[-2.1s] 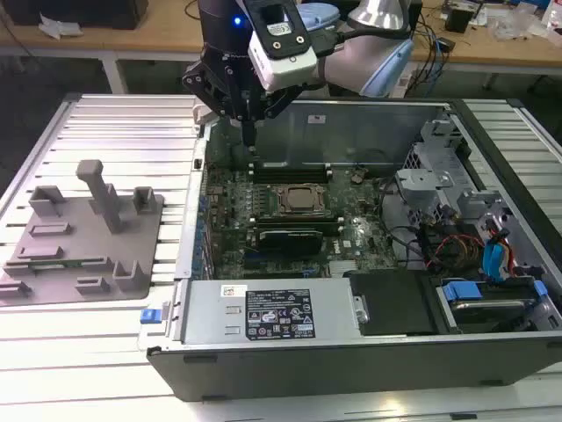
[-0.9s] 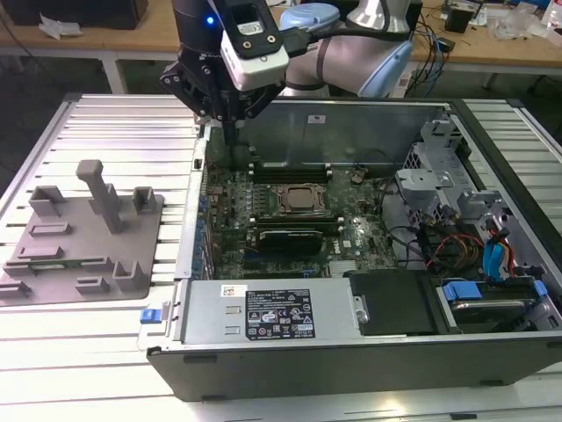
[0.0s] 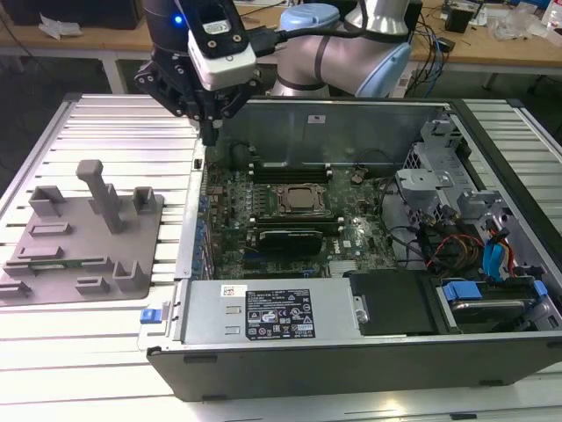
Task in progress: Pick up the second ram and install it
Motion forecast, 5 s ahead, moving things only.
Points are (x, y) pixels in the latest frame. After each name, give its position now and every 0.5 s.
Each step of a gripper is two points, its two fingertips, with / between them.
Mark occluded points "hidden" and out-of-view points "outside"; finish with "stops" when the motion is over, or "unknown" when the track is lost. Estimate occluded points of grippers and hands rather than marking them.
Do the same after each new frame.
gripper: (213, 154)/(213, 154) (202, 154)/(202, 154) (186, 155)/(186, 155) (173, 155)/(173, 155) (161, 155)/(161, 155) (145, 156)/(145, 156) (133, 156)/(133, 156) (122, 158)/(122, 158) (104, 158)/(104, 158) (91, 159)/(91, 159) (81, 160)/(81, 160)

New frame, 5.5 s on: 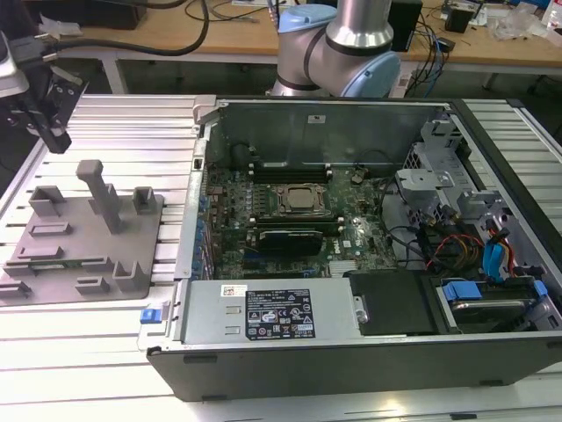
gripper: (70, 163)/(70, 163) (63, 166)/(63, 166) (59, 171)/(59, 171) (58, 172)/(58, 172) (57, 176)/(57, 176) (57, 181)/(57, 181) (60, 190)/(60, 190) (55, 194)/(55, 194) (49, 198)/(49, 198) (45, 206)/(45, 206) (45, 207)/(45, 207)

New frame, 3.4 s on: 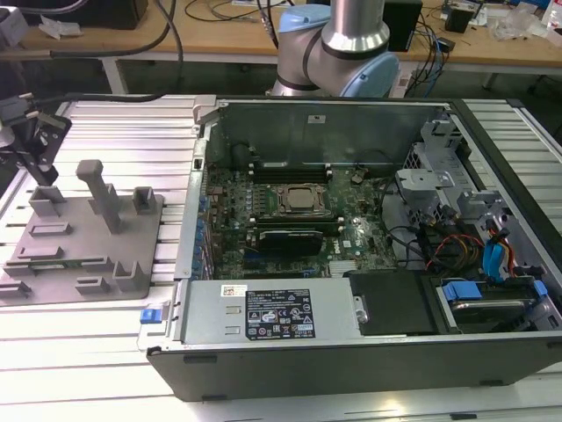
gripper: (56, 193)/(56, 193) (50, 196)/(50, 196) (46, 204)/(46, 204) (45, 207)/(45, 207) stops

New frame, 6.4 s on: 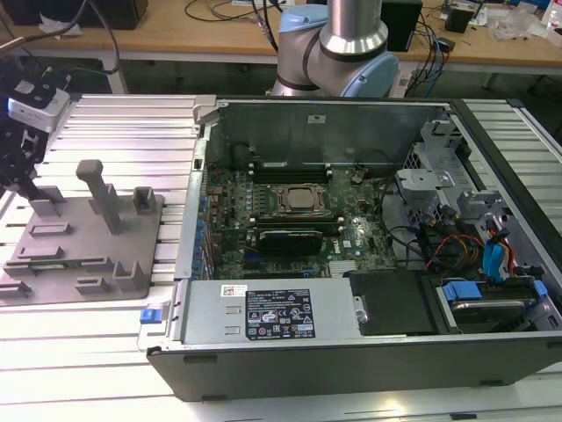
gripper: (38, 207)/(38, 207) (37, 209)/(37, 209) (36, 209)/(36, 209) (35, 211)/(35, 211) (35, 213)/(35, 213) (38, 218)/(38, 218) (41, 227)/(41, 227) (43, 234)/(43, 234) (45, 242)/(45, 242) (46, 249)/(46, 249) (47, 255)/(47, 255)

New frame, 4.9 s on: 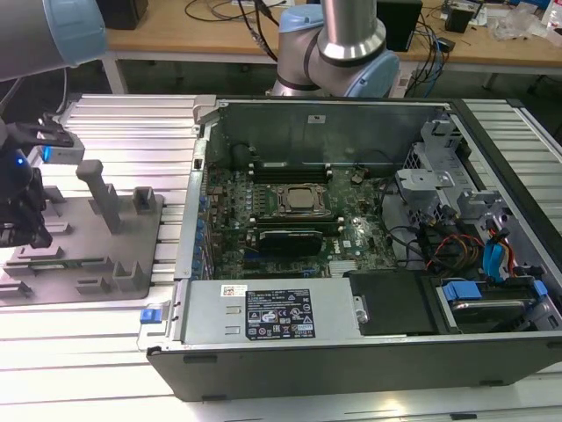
gripper: (48, 254)/(48, 254) (46, 260)/(46, 260) (47, 262)/(47, 262) (46, 263)/(46, 263) (47, 261)/(46, 265) (48, 257)/(45, 272) (50, 261)/(46, 275) (52, 265)/(48, 279) (51, 265)/(48, 280) (51, 268)/(49, 277) (50, 271)/(49, 274)

